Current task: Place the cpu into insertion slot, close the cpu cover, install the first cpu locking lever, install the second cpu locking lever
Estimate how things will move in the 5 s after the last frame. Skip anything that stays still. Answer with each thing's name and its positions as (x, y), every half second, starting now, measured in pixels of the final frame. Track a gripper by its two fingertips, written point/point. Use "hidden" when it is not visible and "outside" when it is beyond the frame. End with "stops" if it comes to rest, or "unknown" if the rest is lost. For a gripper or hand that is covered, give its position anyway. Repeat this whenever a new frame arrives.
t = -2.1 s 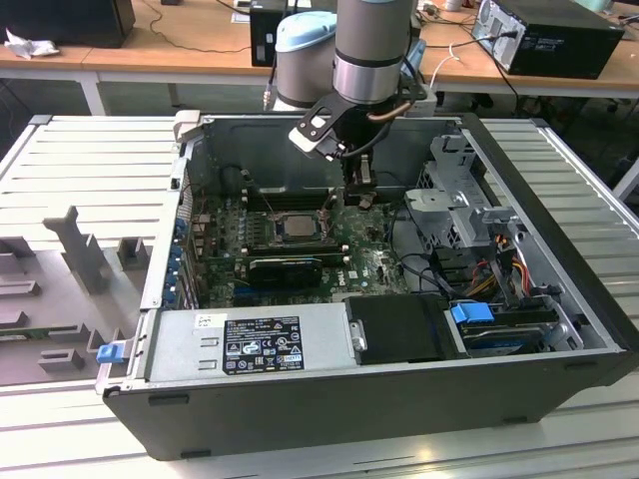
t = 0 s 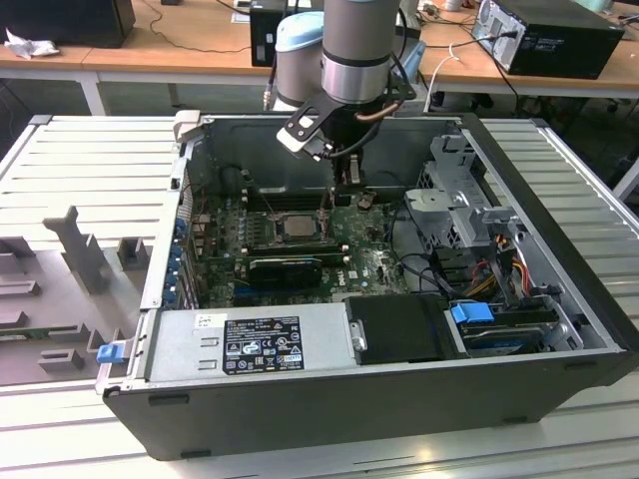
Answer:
metal CPU socket cover: (324, 212) (317, 214) (302, 222) (300, 224) stops
gripper: (342, 207)/(342, 206) (339, 207)/(339, 206) (337, 207)/(337, 206) (334, 207)/(334, 206) (331, 207)/(331, 207) (327, 208)/(327, 207) (325, 213)/(325, 213) (311, 217)/(311, 216) (303, 217)/(303, 217) stops

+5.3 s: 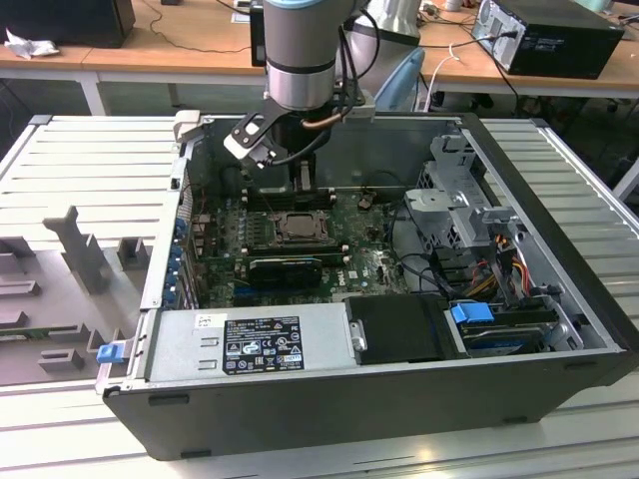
gripper: (301, 212)/(301, 212) (301, 207)/(301, 207) (302, 198)/(302, 198) (302, 192)/(302, 192) stops

